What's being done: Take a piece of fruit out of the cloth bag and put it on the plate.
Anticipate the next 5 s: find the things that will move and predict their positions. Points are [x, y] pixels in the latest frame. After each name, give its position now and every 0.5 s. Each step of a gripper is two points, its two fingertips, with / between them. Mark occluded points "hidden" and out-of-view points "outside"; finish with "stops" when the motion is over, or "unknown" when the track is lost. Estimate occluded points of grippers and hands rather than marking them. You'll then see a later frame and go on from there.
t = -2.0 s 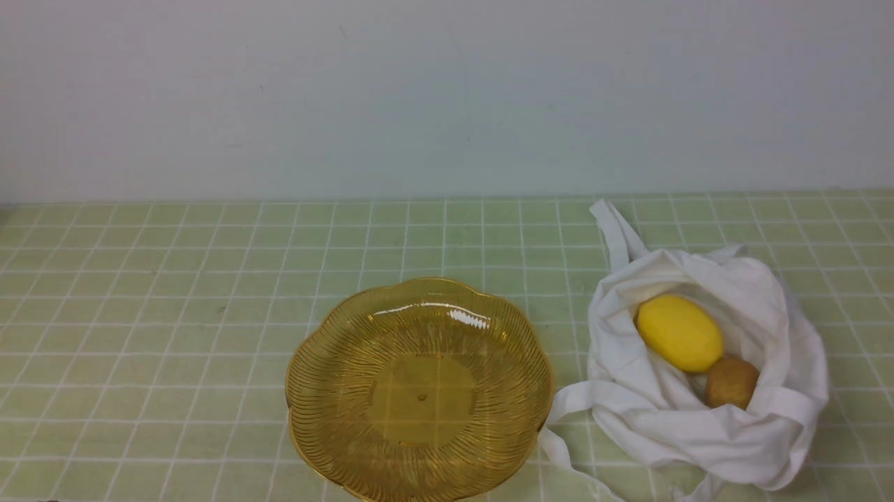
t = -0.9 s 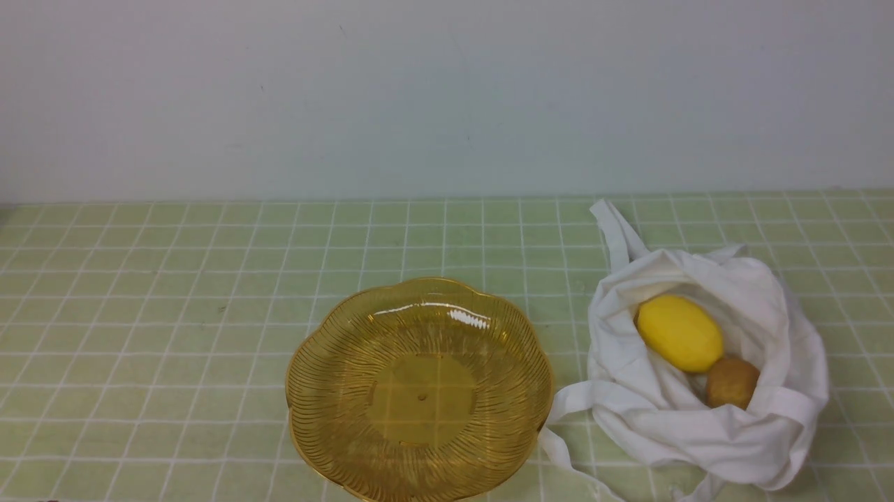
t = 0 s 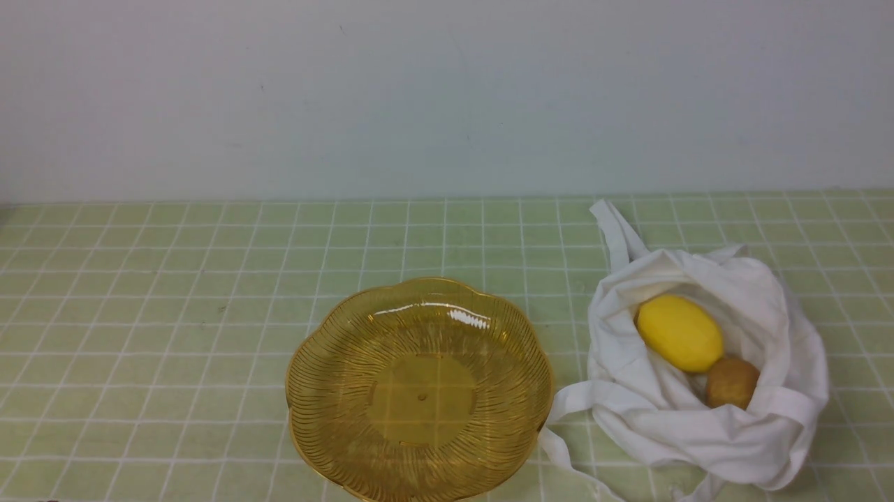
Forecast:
yellow lemon: [679, 333] [679, 333] [679, 333] [679, 333] [679, 333] [679, 333] [679, 334] [681, 336] [690, 333] [697, 297] [510, 330]
robot's right gripper: outside outside outside outside [697, 336]/[725, 326] [639, 310]/[687, 282] [645, 328]/[694, 304] [657, 339]/[705, 312] [672, 342]/[718, 317] [672, 296]/[723, 275] [476, 296]/[517, 279]

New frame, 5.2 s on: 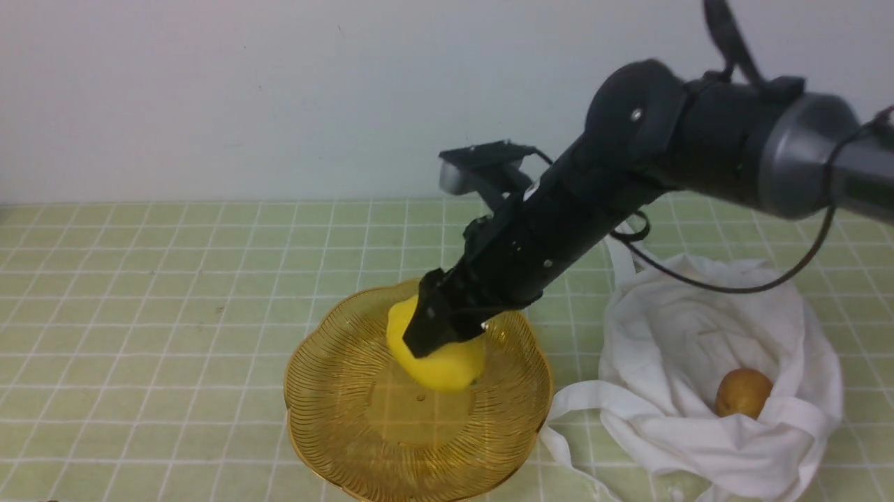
yellow lemon: [436, 343] [416, 393] [394, 437] [386, 454] stops
robot's right gripper: [424, 336]/[464, 313] [411, 376]/[464, 344] [514, 189]/[523, 185] [814, 313]/[814, 313] outside outside outside outside outside stops

